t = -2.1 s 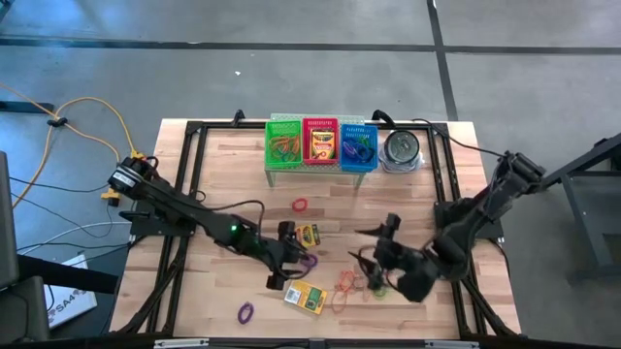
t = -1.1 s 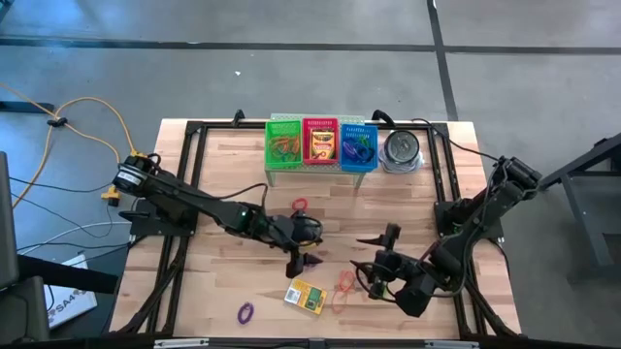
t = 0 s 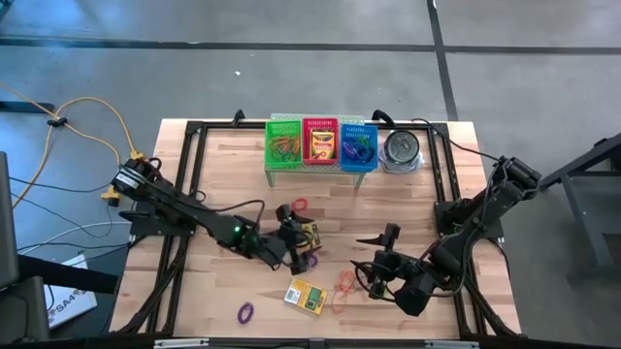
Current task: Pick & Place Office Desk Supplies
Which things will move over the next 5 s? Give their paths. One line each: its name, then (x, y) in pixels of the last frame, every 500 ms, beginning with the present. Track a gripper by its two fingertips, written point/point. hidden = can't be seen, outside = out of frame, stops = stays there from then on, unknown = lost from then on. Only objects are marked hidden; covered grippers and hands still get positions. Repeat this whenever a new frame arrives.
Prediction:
robot's left gripper: (315, 220)/(323, 245) (302, 228)/(305, 253) (289, 226)/(293, 249) (285, 226)/(289, 248) (285, 226)/(288, 248) (285, 221)/(289, 243) (285, 221)/(289, 243) (285, 220)/(290, 242) (284, 221)/(290, 242) (286, 229)/(288, 251) (289, 230)/(291, 252)

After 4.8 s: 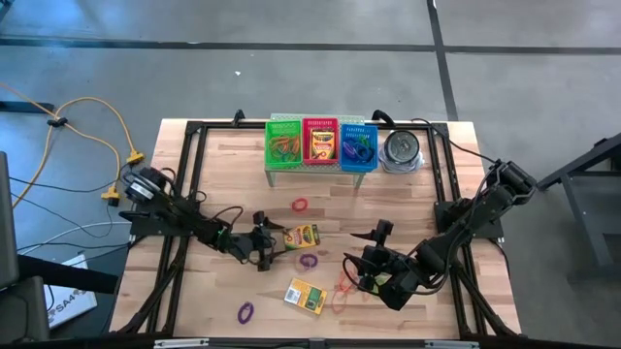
robot's left gripper: (285, 229)/(288, 251) (290, 230)/(293, 252) (292, 230)/(294, 252) (290, 225)/(294, 247) (289, 223)/(294, 243) (290, 229)/(292, 242) (292, 235)/(293, 241) (292, 240)/(292, 241) stops
robot's right gripper: (345, 252)/(351, 235) (345, 254)/(351, 236) (345, 254)/(351, 236) (345, 254)/(351, 237) (345, 254)/(351, 237) (345, 254)/(351, 237) (345, 254)/(351, 237) (345, 254)/(351, 237) (343, 257)/(348, 240) (334, 246)/(335, 230) (321, 244)/(320, 230)

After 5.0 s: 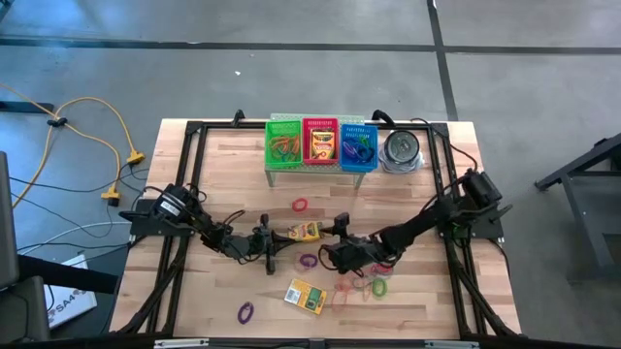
yellow crayon box: (306, 232) (306, 232) (305, 231) (305, 231) (309, 230) (314, 229) (316, 213) (318, 162) (319, 137) (320, 138) hidden
robot's left gripper: (295, 242)/(295, 242) (295, 242)/(295, 242) (295, 242)/(295, 242) (295, 242)/(295, 242) (294, 239)/(295, 242) (293, 234)/(296, 248) (293, 234)/(296, 248) (293, 234)/(296, 248) (293, 234)/(296, 248) (295, 228)/(297, 242) (294, 228)/(297, 241)
robot's right gripper: (321, 244)/(320, 230) (315, 239)/(314, 226) (313, 239)/(312, 230) (311, 235)/(310, 230) (311, 233)/(311, 232) (317, 230)/(317, 229) (326, 222)/(326, 221) (322, 166)/(322, 165) (336, 140)/(337, 139) (329, 144)/(329, 142) (329, 143)/(329, 142)

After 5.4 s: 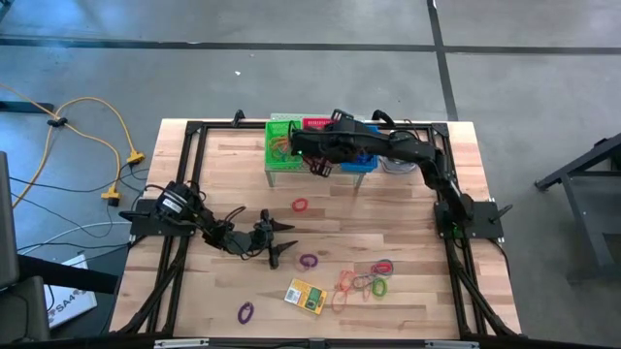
robot's left gripper: (294, 228)/(297, 242) (295, 229)/(297, 243) (295, 230)/(297, 243) (295, 230)/(297, 244) (295, 232)/(297, 246) (295, 233)/(297, 246) (298, 236)/(299, 249) (298, 232)/(298, 245) (293, 213)/(295, 226) (301, 208)/(303, 221) (305, 204)/(307, 217)
robot's right gripper: (329, 141)/(330, 138) (322, 142)/(329, 131) (319, 139)/(327, 120) (311, 147)/(323, 127) (349, 219)/(358, 195) (379, 222)/(393, 204) (369, 235)/(380, 218) (368, 238)/(378, 220) (367, 237)/(377, 219) stops

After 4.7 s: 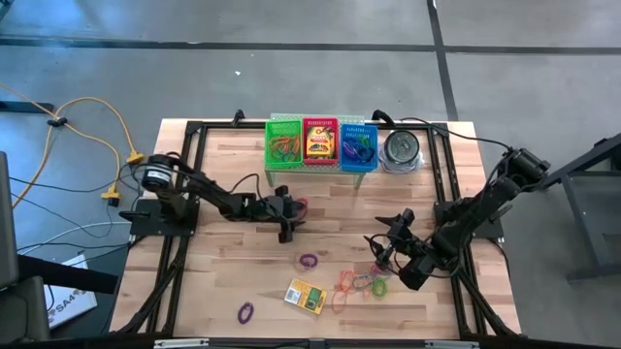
red hair tie: (300, 205) (300, 205) (299, 207) (298, 209) (293, 218) (306, 238) (316, 262) (319, 273) stops
robot's left gripper: (305, 208)/(306, 221) (304, 202)/(307, 214) (298, 205)/(301, 216) (291, 218)/(291, 219) (292, 225)/(292, 225) (307, 243)/(307, 243) (317, 272)/(317, 272) (319, 280)/(319, 281) stops
robot's right gripper: (364, 235)/(374, 218) (364, 235)/(374, 218) (364, 235)/(374, 218) (364, 235)/(374, 218) (364, 235)/(374, 218) (362, 236)/(372, 219) (353, 255)/(360, 234) (349, 263)/(352, 240) (346, 268)/(346, 244) (335, 271)/(335, 249) (336, 276)/(335, 254)

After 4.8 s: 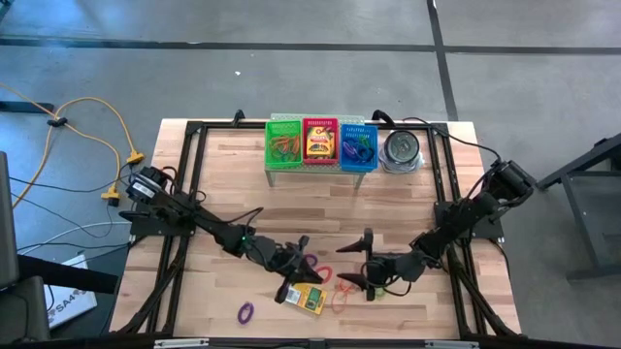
red hair tie: (323, 274) (323, 274) (323, 273) (323, 273) (322, 272) (320, 271) (320, 271) (319, 269) (335, 248) (347, 218) (353, 160)
robot's left gripper: (322, 284)/(322, 284) (322, 283)/(322, 284) (322, 283)/(322, 283) (323, 281)/(323, 281) (323, 281)/(323, 281) (322, 281)/(322, 281) (323, 280)/(322, 281) (324, 272)/(320, 288) (322, 266)/(320, 284) stops
robot's right gripper: (337, 275)/(336, 252) (336, 274)/(334, 253) (329, 274)/(327, 253) (327, 274)/(325, 255) (326, 270)/(325, 266) (326, 268)/(325, 267) (326, 268)/(326, 268) (327, 266)/(327, 266) (344, 254)/(344, 253) (352, 222)/(352, 222) (357, 160)/(357, 160)

